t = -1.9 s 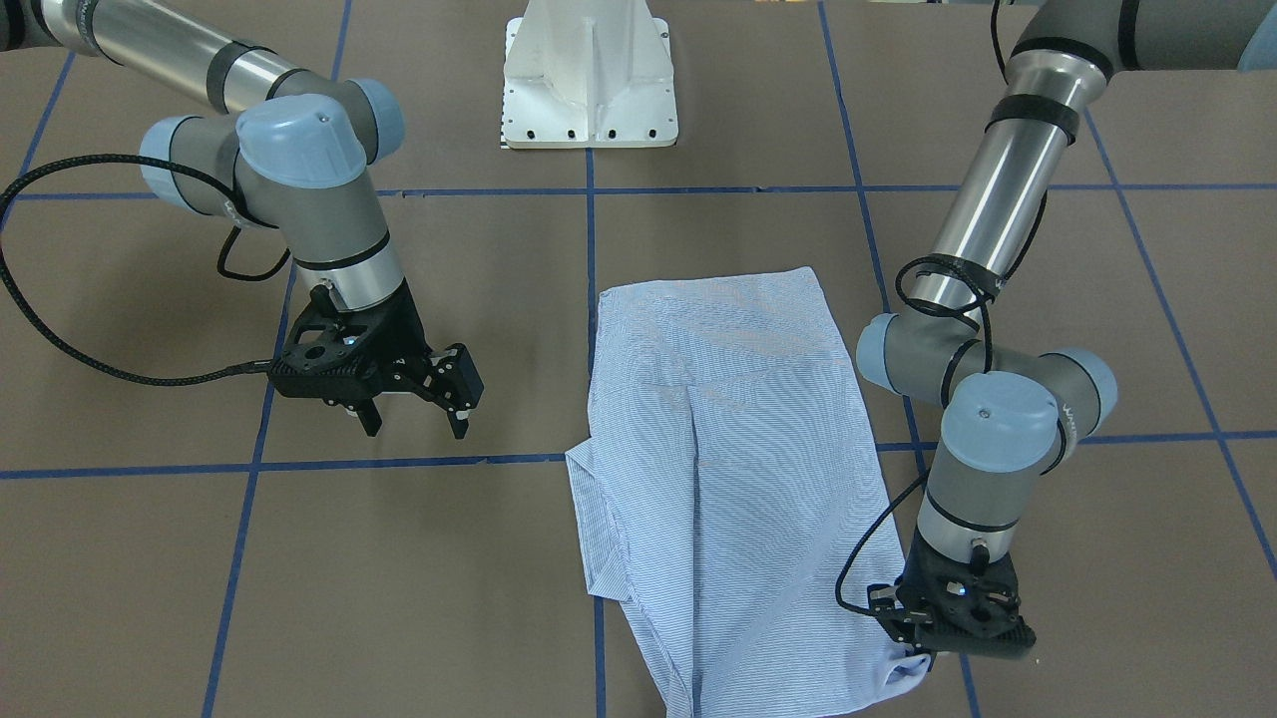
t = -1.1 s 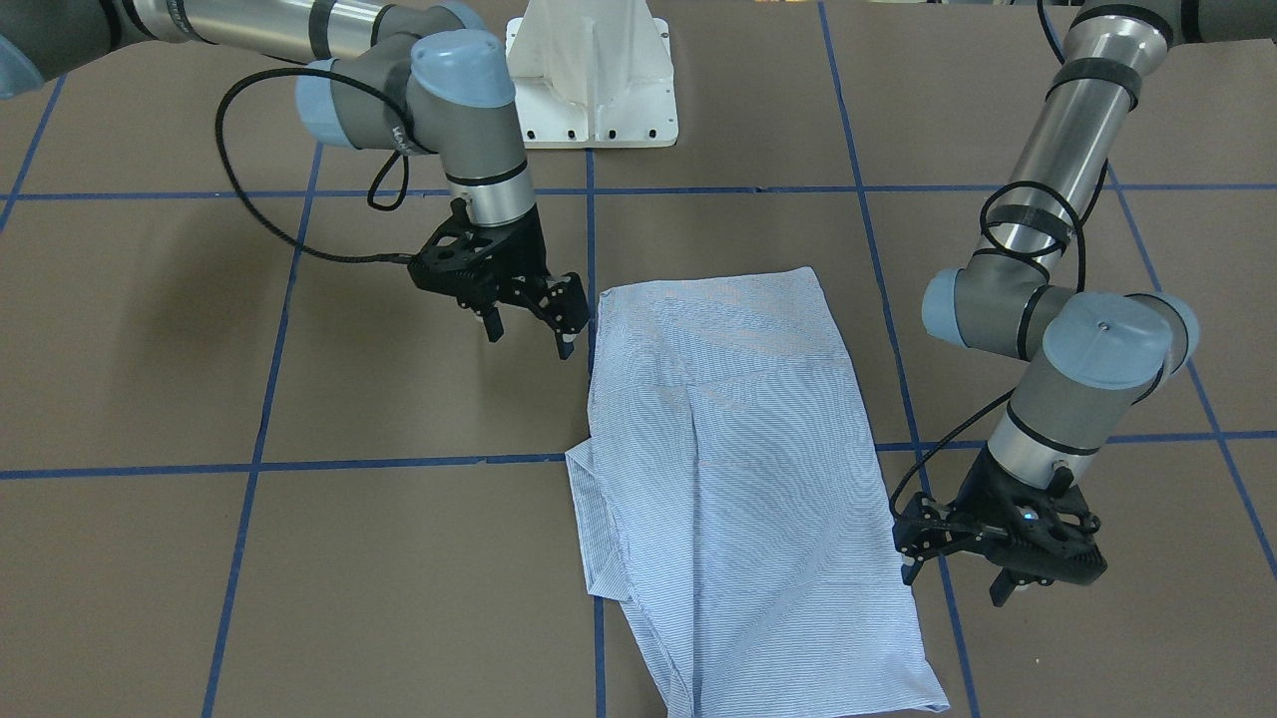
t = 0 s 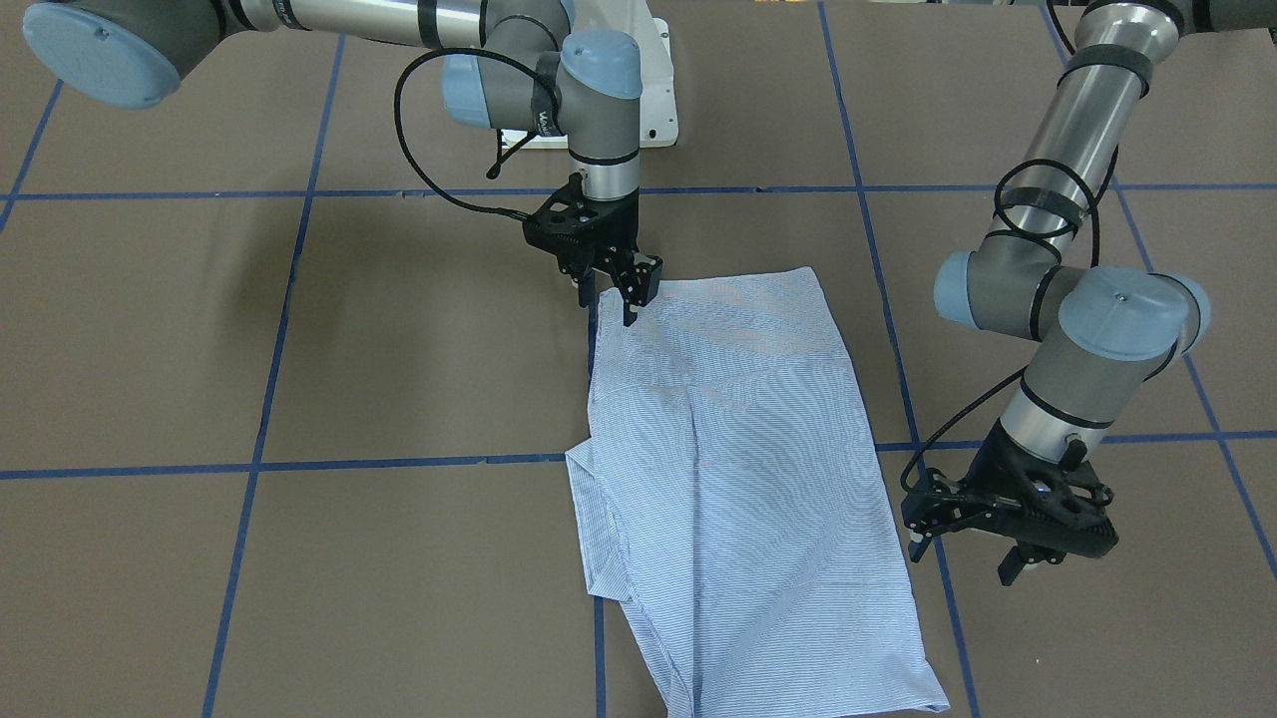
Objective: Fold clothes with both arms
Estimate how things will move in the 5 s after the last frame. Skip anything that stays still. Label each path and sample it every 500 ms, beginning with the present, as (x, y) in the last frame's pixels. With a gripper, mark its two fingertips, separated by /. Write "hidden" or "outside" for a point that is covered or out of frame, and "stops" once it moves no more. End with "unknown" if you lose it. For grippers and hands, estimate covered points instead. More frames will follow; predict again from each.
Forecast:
light blue striped shirt: (738, 499) (738, 499) (738, 499) (738, 499) (729, 492) (718, 484) (707, 476) (694, 468) (681, 459) stops
robot's left gripper: (999, 577)/(916, 555) (999, 576)/(917, 555) (1000, 577)/(917, 555) (1000, 577)/(917, 555) (999, 576)/(916, 554) (988, 566)/(906, 542) (898, 443)/(829, 419) (791, 261)/(737, 239) (747, 215)/(700, 210) (718, 220)/(684, 222) (713, 226)/(681, 229)
robot's right gripper: (628, 324)/(587, 306) (624, 325)/(585, 308) (622, 323)/(587, 308) (622, 319)/(591, 306) (619, 314)/(601, 307) (605, 308)/(604, 308) (548, 282)/(546, 282) (529, 270)/(527, 270) stops

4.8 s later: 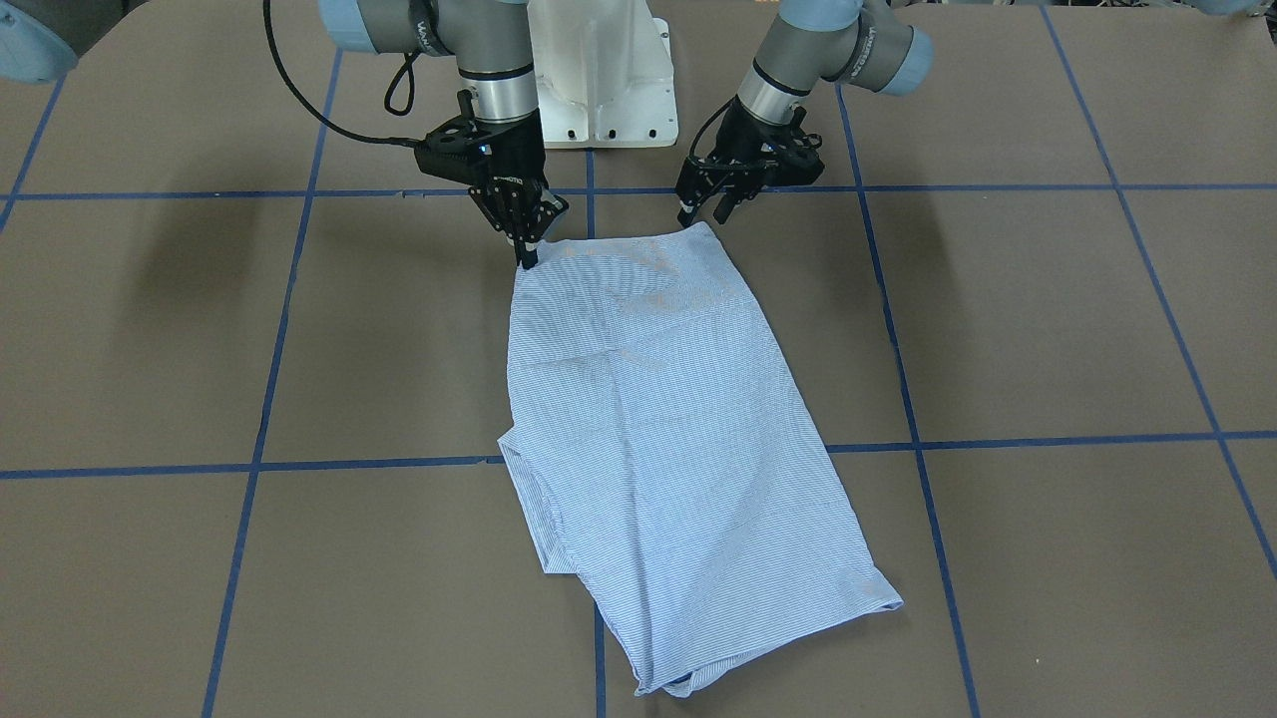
light blue striped shirt: (674, 455) (674, 455) (674, 455) (670, 444) (645, 370) (626, 316) (617, 288) (632, 319) (647, 351) (651, 360) (651, 362)
robot's left gripper: (717, 223)/(683, 226) (708, 231)/(678, 234) (702, 237)/(687, 239) (692, 230)/(692, 230) (683, 155)/(682, 155) (695, 49)/(694, 49) (709, 187)/(708, 187) (761, 295)/(761, 295) (787, 376)/(787, 376) (799, 407)/(799, 407) (799, 410)/(791, 411)
robot's right gripper: (529, 267)/(527, 267) (529, 267)/(528, 266) (530, 266)/(528, 266) (528, 264)/(527, 264) (518, 184)/(516, 184) (483, 116)/(482, 116) (503, 198)/(502, 198) (550, 330)/(549, 330) (593, 433)/(591, 433) (585, 455)/(584, 454) (595, 457)/(583, 454)

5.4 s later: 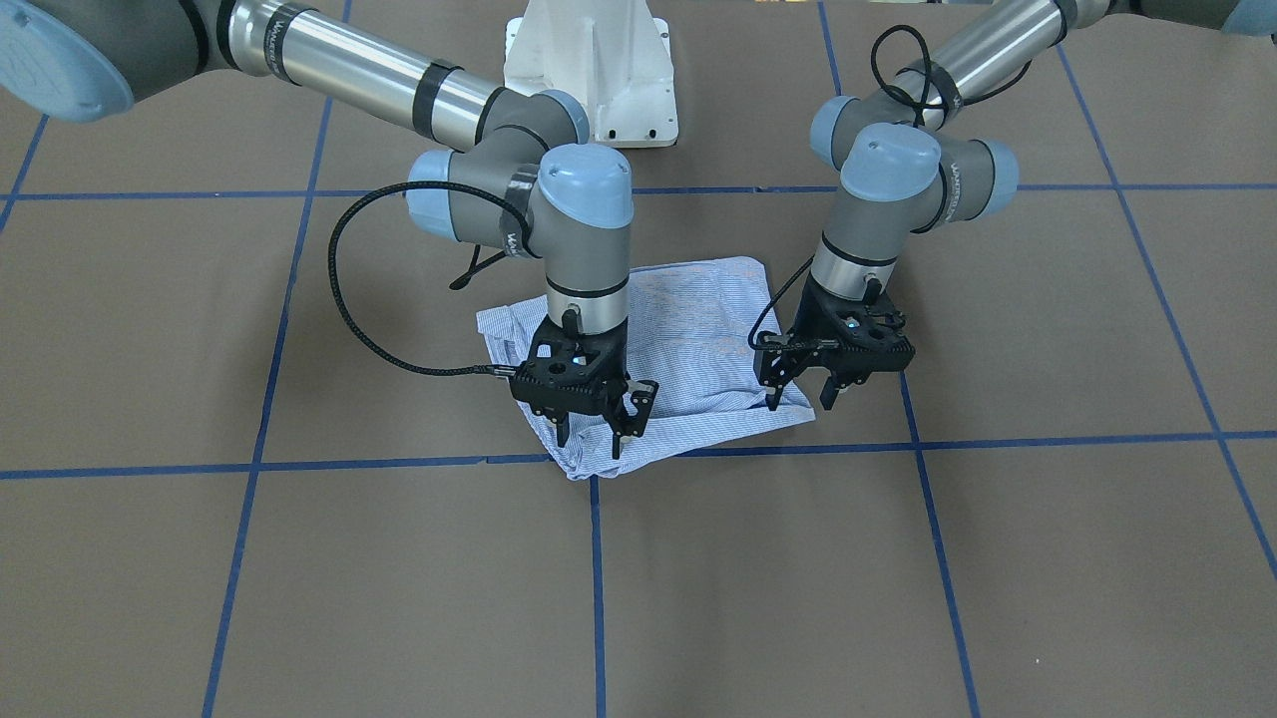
robot's left gripper: (837, 404)/(776, 401) (952, 371)/(873, 355) (1090, 360)/(1001, 336) outside/(1229, 287) outside outside outside outside stops
robot's right gripper: (597, 451)/(533, 440) (309, 413)/(216, 418) outside outside stops

